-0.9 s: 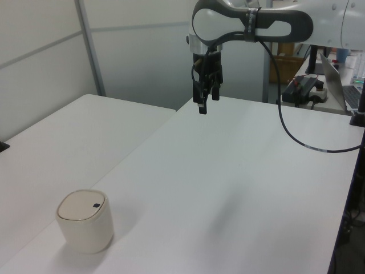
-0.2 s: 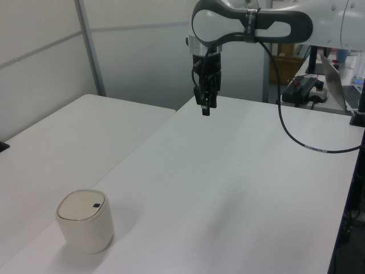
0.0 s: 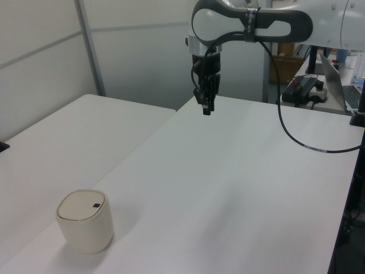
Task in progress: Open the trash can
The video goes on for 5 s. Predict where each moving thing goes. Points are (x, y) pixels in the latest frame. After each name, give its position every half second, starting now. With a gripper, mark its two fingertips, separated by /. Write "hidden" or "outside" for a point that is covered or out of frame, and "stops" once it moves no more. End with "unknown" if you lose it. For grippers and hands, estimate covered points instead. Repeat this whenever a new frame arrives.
gripper: (211, 111)/(208, 115) (198, 130)/(198, 130) (142, 161)/(141, 161) (100, 195)/(100, 195) (92, 206)/(92, 206) (93, 209)/(93, 209) (109, 178)/(109, 178) (180, 134)/(177, 139) (213, 107)/(205, 119) (216, 101)/(203, 113) (214, 102)/(200, 115)

